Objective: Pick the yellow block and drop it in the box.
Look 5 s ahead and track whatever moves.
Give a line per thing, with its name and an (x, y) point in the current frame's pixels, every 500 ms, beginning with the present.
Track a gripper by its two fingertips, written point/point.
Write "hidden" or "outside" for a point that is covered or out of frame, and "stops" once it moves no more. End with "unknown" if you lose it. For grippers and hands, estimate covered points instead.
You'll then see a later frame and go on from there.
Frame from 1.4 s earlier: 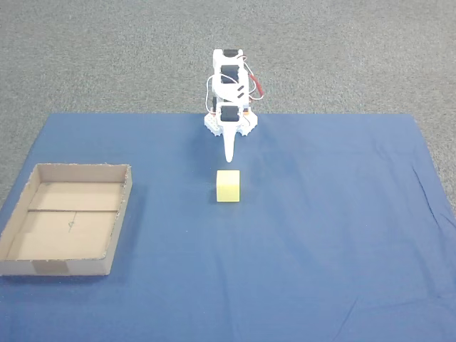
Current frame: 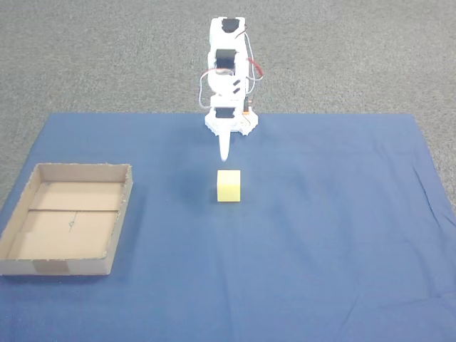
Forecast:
yellow block: (228, 186) (228, 185) (225, 178) (200, 161) (145, 188) (89, 215) (44, 236) stops
white robot gripper: (224, 160)/(224, 155) (225, 191)/(226, 175) (223, 191)/(224, 174) (201, 165)/(205, 154) (160, 166)/(170, 159) (120, 167)/(134, 164) (101, 167)/(118, 167) (171, 164)/(178, 162) (226, 161)/(226, 158) stops

